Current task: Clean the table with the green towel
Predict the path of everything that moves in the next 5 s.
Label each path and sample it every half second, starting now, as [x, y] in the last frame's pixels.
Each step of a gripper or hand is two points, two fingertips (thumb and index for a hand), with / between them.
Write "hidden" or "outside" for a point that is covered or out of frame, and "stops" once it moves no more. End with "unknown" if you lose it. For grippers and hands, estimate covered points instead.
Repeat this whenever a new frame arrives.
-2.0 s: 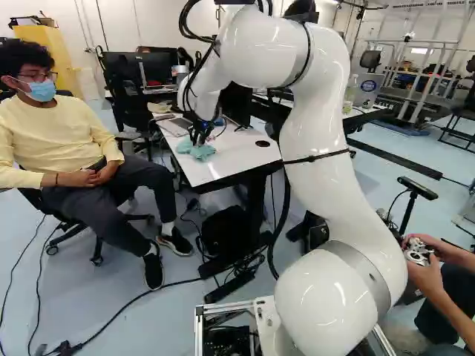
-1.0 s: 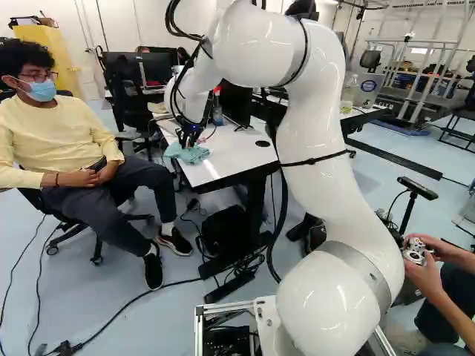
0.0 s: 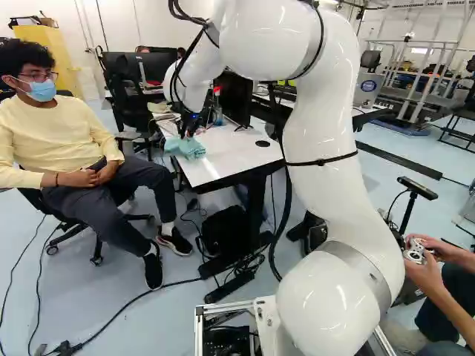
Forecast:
green towel: [185, 148] [183, 142] [182, 140] [184, 141] [189, 146] [192, 149] [193, 147] [195, 142] [195, 137] [191, 132] [185, 128]
robot's right gripper: [182, 140]/[186, 139] [181, 133]/[186, 133] [180, 131]/[185, 130] [182, 132]/[187, 131] [187, 136]/[193, 135] [190, 139]/[196, 138] [191, 138]/[197, 137] [194, 133]/[199, 132] [194, 128]/[199, 128] [189, 122]/[194, 122] [184, 119]/[188, 119]

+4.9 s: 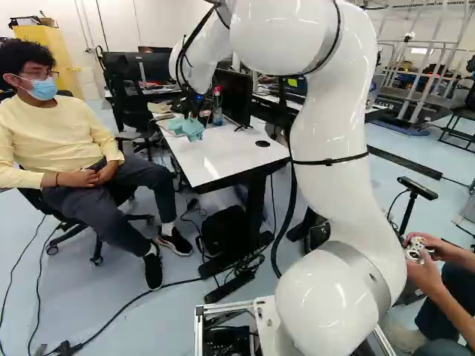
green towel: [186, 128] [182, 128] [182, 133] [182, 138] [182, 144] [182, 144] [182, 146] [183, 149] stops
robot's right gripper: [185, 119]/[190, 119] [180, 119]/[185, 119] [180, 125]/[185, 125] [180, 131]/[185, 130] [181, 136]/[185, 136] [181, 136]/[185, 136] [181, 140]/[186, 139] [183, 143]/[187, 142] [183, 146]/[188, 146] [182, 147]/[187, 147] [178, 146]/[182, 145]

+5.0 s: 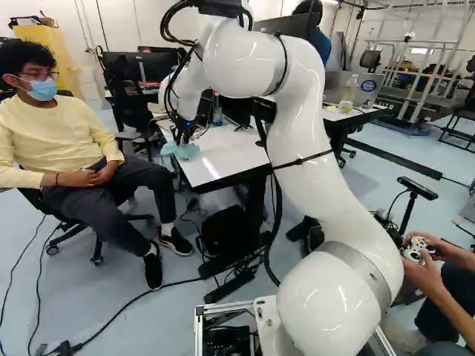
green towel: [180, 150] [179, 146] [186, 144] [192, 145] [192, 148] [186, 150] [182, 151] [184, 147] [191, 146] [199, 149] [194, 151]
operator's left hand: [424, 250]/[402, 257] [426, 249]/[404, 258] [431, 251]/[406, 258] [433, 253]/[407, 259] [433, 254]/[406, 259] [429, 253]/[404, 258] [427, 252]/[403, 258] [430, 253]/[404, 259] [434, 255]/[406, 259] [435, 257]/[407, 260] [431, 255]/[406, 260]
robot's right gripper: [178, 146]/[182, 145] [177, 142]/[181, 141] [186, 140]/[190, 140] [194, 142]/[198, 141] [193, 146]/[198, 145] [185, 149]/[189, 149] [176, 147]/[181, 147] [182, 143]/[186, 143] [192, 142]/[196, 142] [200, 145]/[204, 145] [196, 149]/[200, 149]

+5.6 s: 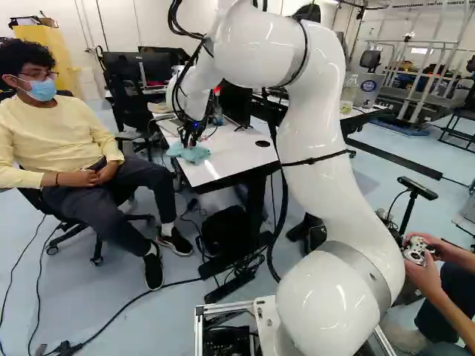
green towel: [189, 153] [188, 151] [187, 149] [185, 147] [187, 142] [189, 138] [194, 137] [202, 137] [210, 138] [221, 135] [233, 133]
robot's right gripper: [185, 149]/[189, 148] [185, 146]/[189, 146] [183, 142]/[188, 141] [184, 139]/[189, 138] [189, 135]/[194, 135] [189, 130]/[194, 129] [188, 127]/[194, 126] [197, 128]/[202, 127] [210, 128]/[215, 128] [222, 126]/[227, 126] [233, 124]/[239, 124]

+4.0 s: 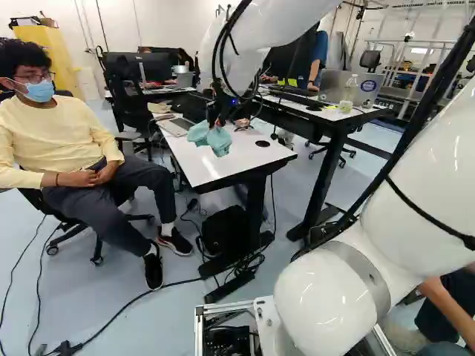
green towel: [210, 138] [221, 135] [233, 133] [244, 130] [250, 126] [252, 127] [252, 129] [250, 135] [248, 142] [247, 147] [247, 147]
operator's left hand: [429, 256]/[409, 261] [429, 256]/[409, 261] [428, 256]/[410, 261] [428, 256]/[410, 260] [425, 253]/[410, 260] [423, 252]/[409, 259] [421, 250]/[408, 259] [422, 253]/[409, 260] [422, 256]/[409, 260] [425, 256]/[412, 260] [432, 245]/[421, 254]
operator's right hand: outside outside outside [428, 248]/[411, 241] [426, 244]/[411, 239] [423, 241]/[410, 239] [420, 240]/[409, 239] [421, 241]/[409, 239] [421, 243]/[409, 239] [422, 243]/[410, 239] [426, 243]/[415, 240]
robot's right gripper: [210, 128]/[215, 128] [222, 126]/[227, 126] [233, 124]/[239, 124] [244, 121]/[249, 121] [251, 118]/[256, 118] [251, 115]/[256, 115] [250, 114]/[257, 115] [241, 111]/[268, 113] [241, 112]/[268, 113] [241, 114]/[268, 115] [241, 119]/[269, 120]

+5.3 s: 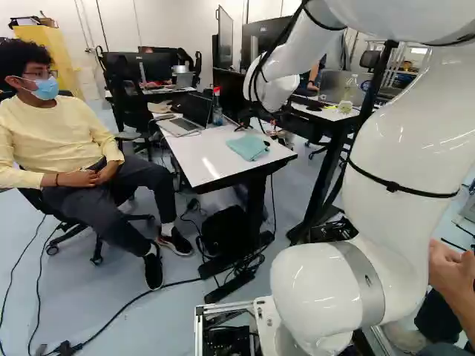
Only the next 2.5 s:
operator's left hand: [433, 241]/[423, 251] [441, 250]/[428, 260] outside outside outside outside
robot's right gripper: [242, 123]/[269, 124] [242, 133]/[271, 134] [243, 144]/[273, 144] [244, 153]/[275, 153] [245, 160]/[276, 158] [245, 162]/[277, 161]

